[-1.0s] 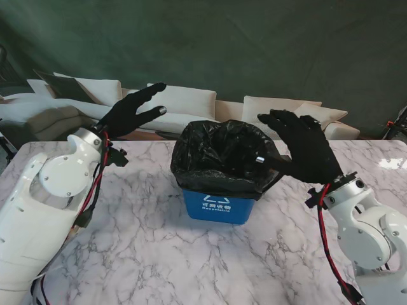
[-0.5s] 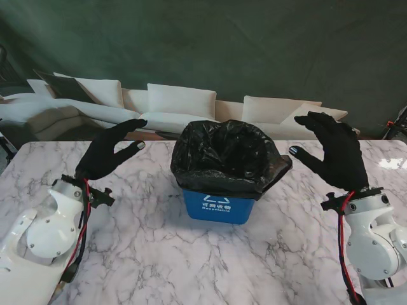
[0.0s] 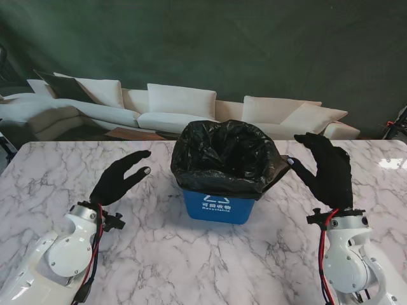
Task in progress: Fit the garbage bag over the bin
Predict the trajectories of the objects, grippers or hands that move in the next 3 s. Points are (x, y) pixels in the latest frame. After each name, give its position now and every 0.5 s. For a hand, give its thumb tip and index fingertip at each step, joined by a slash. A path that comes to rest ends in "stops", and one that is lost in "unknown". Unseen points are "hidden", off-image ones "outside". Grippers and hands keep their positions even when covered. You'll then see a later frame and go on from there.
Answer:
right hand: (289, 160)/(295, 137) (295, 166)/(293, 150) (286, 172)/(283, 159) (279, 175)/(278, 160) (301, 166)/(299, 149) (294, 169)/(293, 151) (292, 169)/(291, 152)

